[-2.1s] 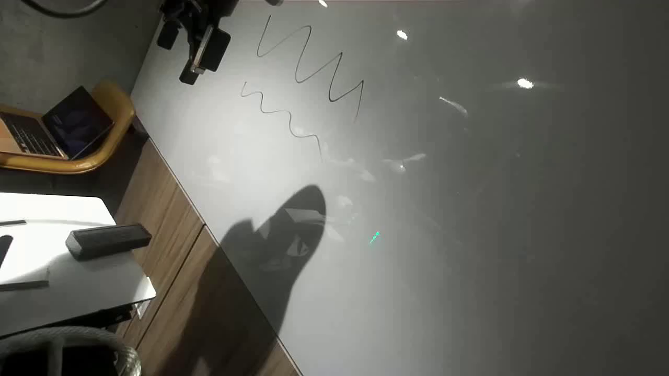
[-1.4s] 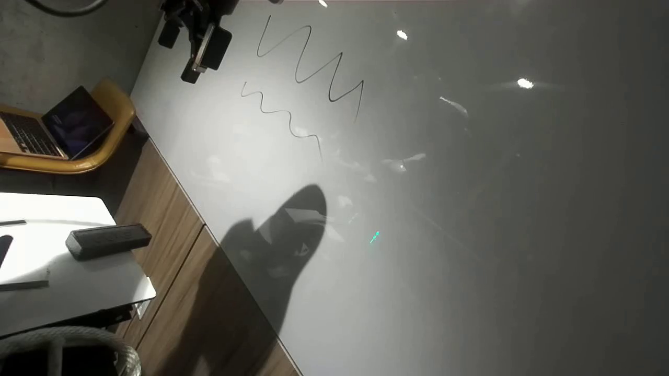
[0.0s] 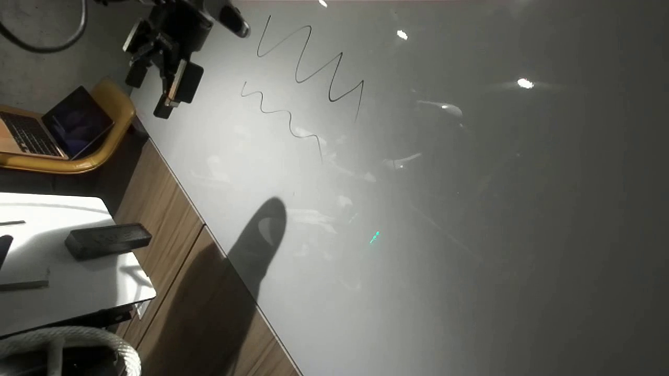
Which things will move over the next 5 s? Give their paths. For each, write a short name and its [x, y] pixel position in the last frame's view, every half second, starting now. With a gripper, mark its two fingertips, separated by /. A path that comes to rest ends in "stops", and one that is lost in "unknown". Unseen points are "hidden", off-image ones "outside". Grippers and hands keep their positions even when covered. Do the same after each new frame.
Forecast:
gripper: [160, 115]/[133, 87] [134, 159]/[108, 134] [133, 181]/[109, 155] [130, 190]/[108, 164] [122, 206]/[101, 178] [118, 231]/[92, 203] [113, 243]/[85, 216] [108, 250]/[79, 224] [104, 251]/[76, 225] [104, 250]/[76, 224] [109, 251]/[82, 225]

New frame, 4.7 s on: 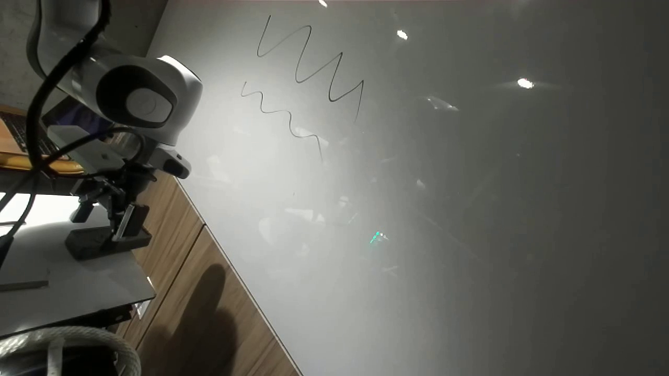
black whiteboard eraser: [109, 241] [109, 241] [113, 238] [117, 235] [123, 226] [143, 168] [171, 100] [211, 57] [228, 42] [246, 21] [259, 8]
gripper: [106, 250]/[79, 224] [109, 251]/[82, 225] [103, 251]/[84, 232] [101, 250]/[85, 235] [118, 237]/[102, 224] [141, 178]/[123, 169] [168, 99]/[149, 93] [213, 62]/[196, 57] [231, 50]/[214, 45] [253, 29]/[237, 27] [268, 9]/[252, 10]

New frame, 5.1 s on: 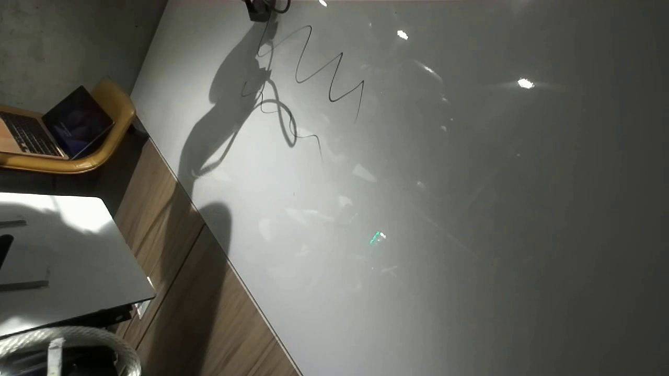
black whiteboard eraser: [260, 7] [263, 13] [264, 16] [260, 36] [258, 41] [257, 44] [269, 24] [282, 6] [274, 21] [265, 39] [254, 64]
gripper: [268, 10]/[253, 11] [272, 16]/[257, 17] [273, 20]/[258, 21] [269, 41]/[254, 42] [265, 49]/[252, 52] [265, 49]/[253, 53] [277, 27]/[264, 32] [293, 3]/[279, 9] [289, 10]/[276, 16] [272, 42]/[259, 48] [261, 70]/[248, 74]

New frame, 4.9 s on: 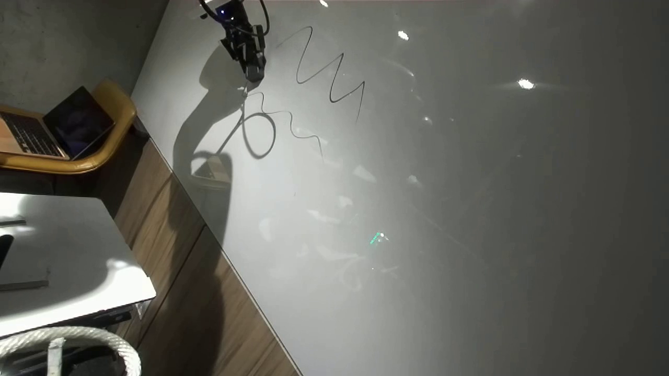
black whiteboard eraser: [254, 64] [257, 68] [291, 53] [336, 30] [344, 22] [302, 35] [281, 46] [276, 59] [295, 73] [331, 81] [358, 87]
gripper: [262, 68]/[249, 73] [264, 73]/[251, 77] [292, 63]/[278, 70] [354, 24]/[337, 35] [363, 18]/[345, 30] [309, 38]/[294, 45] [285, 51]/[270, 57] [282, 62]/[267, 67] [299, 80]/[284, 85] [342, 86]/[325, 92] [370, 90]/[351, 95]

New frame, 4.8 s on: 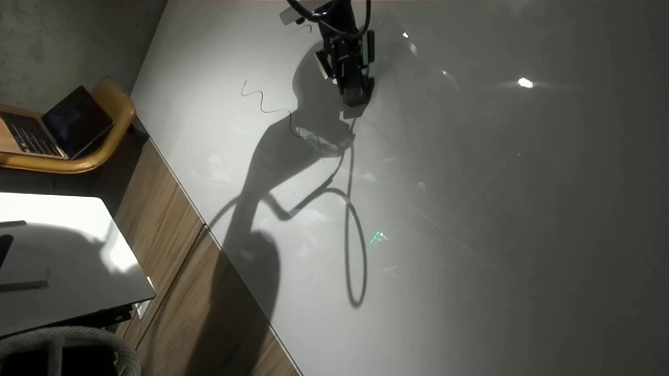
black whiteboard eraser: [355, 82] [362, 95] [368, 107] [347, 93] [325, 80] [344, 59] [347, 48] [313, 52] [285, 54] [287, 48] [296, 43]
gripper: [365, 88]/[346, 94] [377, 95]/[358, 100] [378, 116]/[358, 119] [352, 112]/[334, 114] [324, 90]/[306, 92] [348, 64]/[330, 70] [391, 39]/[369, 48] [330, 53]/[312, 59] [292, 59]/[275, 63] [287, 57]/[271, 61] [336, 29]/[318, 36]

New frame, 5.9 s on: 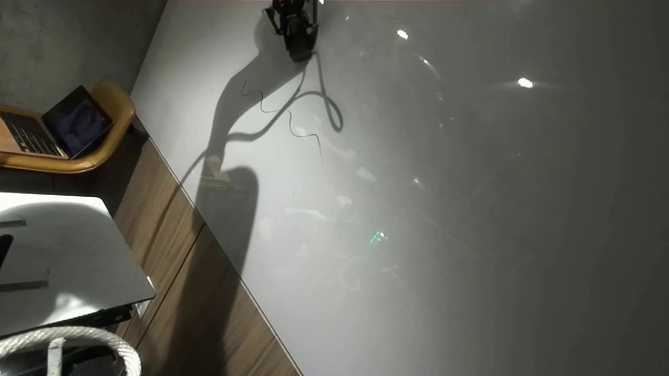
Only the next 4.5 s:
black whiteboard eraser: [300, 42] [268, 50] [248, 74] [235, 89] [242, 96] [256, 103] [271, 109] [284, 115] [280, 120] [281, 122]
gripper: [308, 46]/[291, 51] [276, 55]/[259, 59] [257, 79]/[241, 82] [243, 96]/[227, 98] [249, 102]/[233, 104] [284, 106]/[267, 109] [300, 112]/[283, 116] [294, 121]/[277, 124] [289, 127]/[273, 130] [290, 127]/[275, 131]

